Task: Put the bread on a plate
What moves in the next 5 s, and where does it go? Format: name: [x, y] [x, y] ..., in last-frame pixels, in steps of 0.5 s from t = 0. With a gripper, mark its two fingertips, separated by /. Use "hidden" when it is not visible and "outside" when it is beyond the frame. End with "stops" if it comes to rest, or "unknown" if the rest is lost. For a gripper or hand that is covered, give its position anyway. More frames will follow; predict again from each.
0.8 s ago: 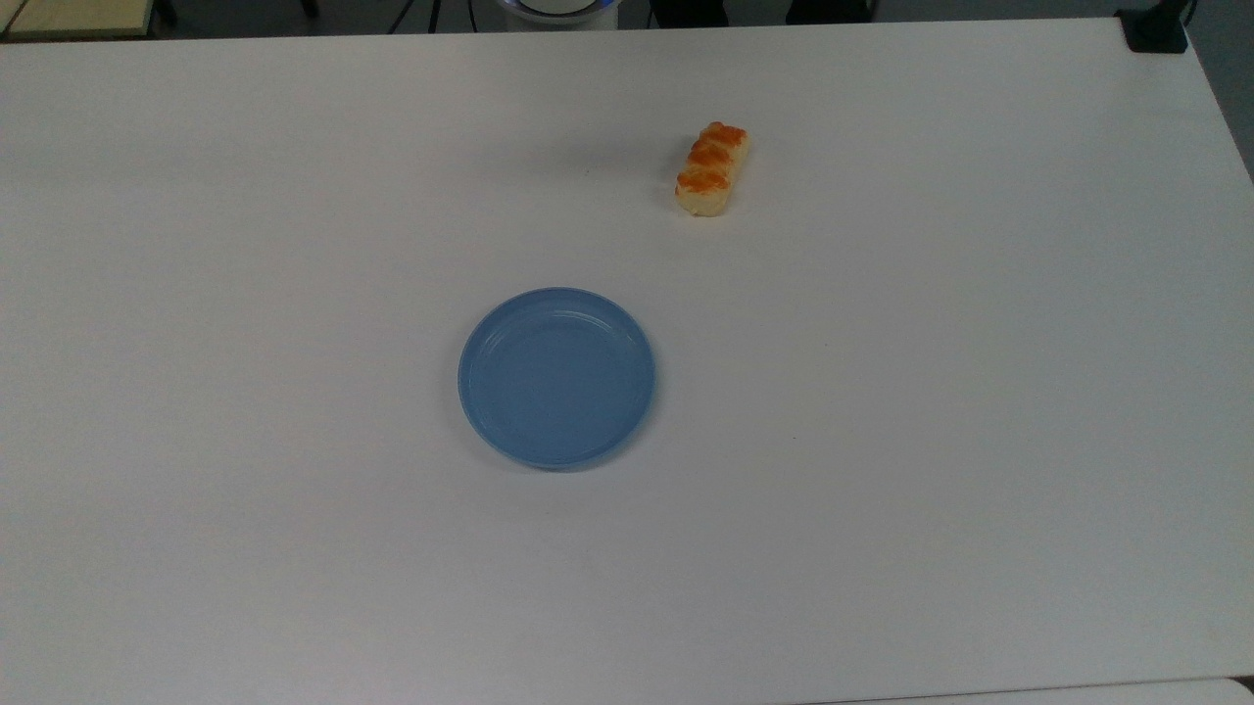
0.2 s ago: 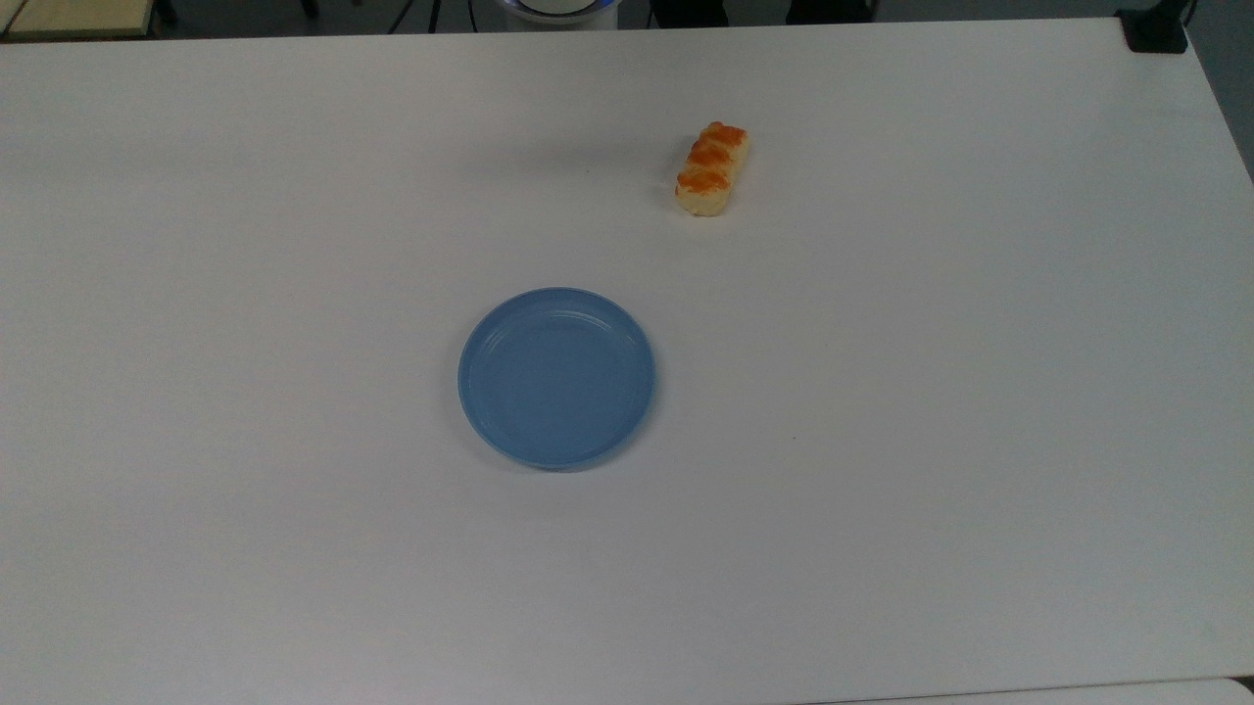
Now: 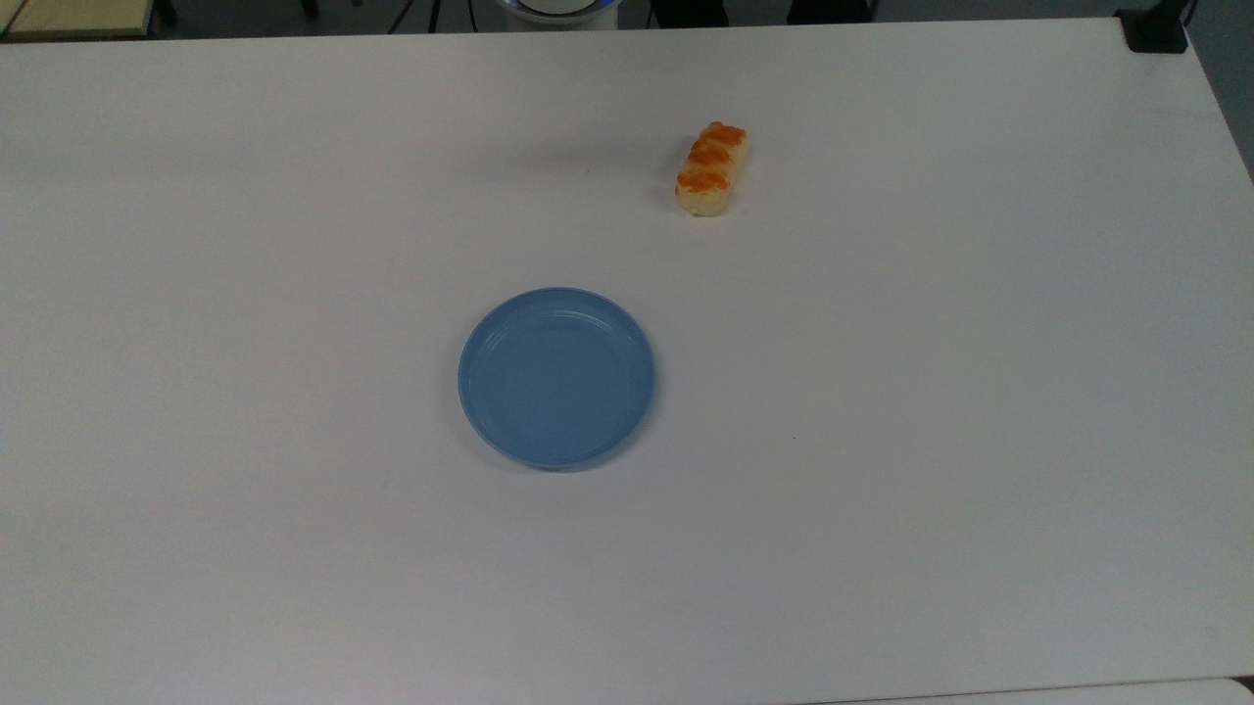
black two-finger robot gripper: outside outside outside outside outside outside [615, 47]/[715, 59] [638, 87]/[729, 110] [688, 125]/[770, 149] [702, 130]/[781, 155] [683, 139]/[758, 168]

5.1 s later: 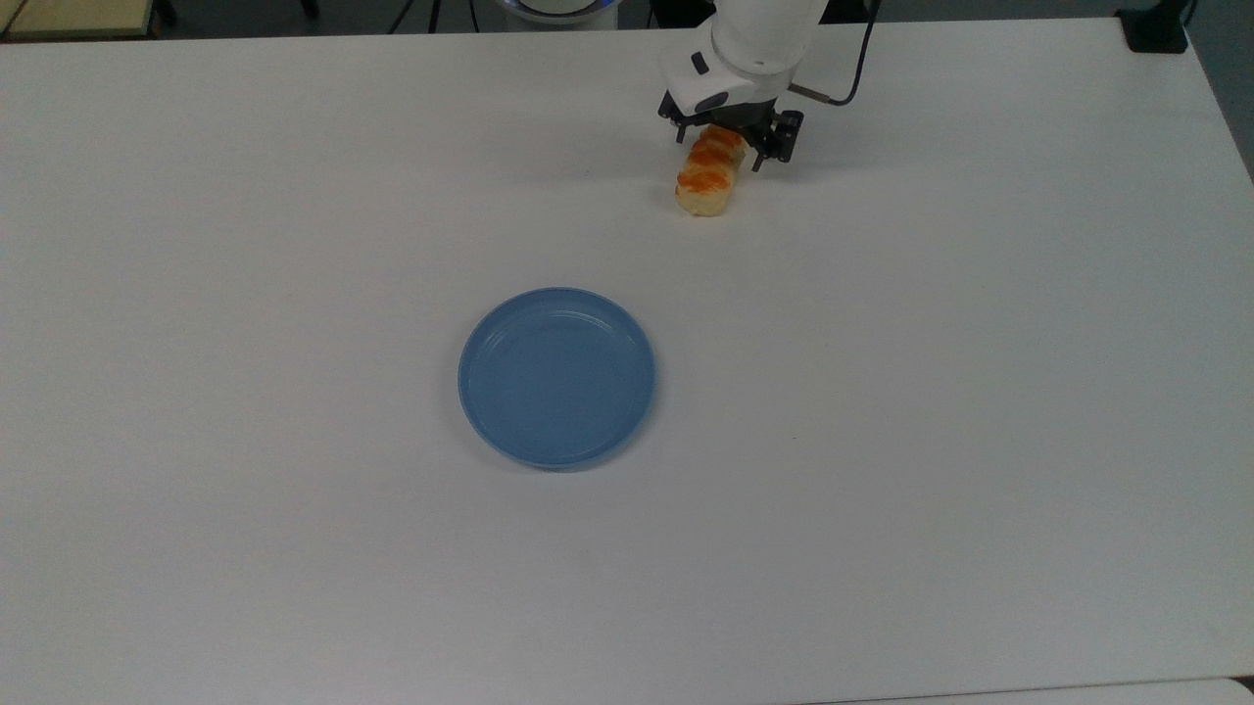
golden bread roll: [711, 168] [713, 174] [681, 184] [576, 212] [545, 302] [556, 336] [553, 353] [576, 382] stops
black two-finger robot gripper: [680, 141]/[754, 170] [698, 163]/[735, 176] [664, 171]/[703, 188] [554, 201]/[603, 222] [526, 289]/[573, 310] [538, 322]/[583, 339] [535, 337]/[580, 353] [508, 323]/[599, 356] [453, 205]/[560, 240] outside outside

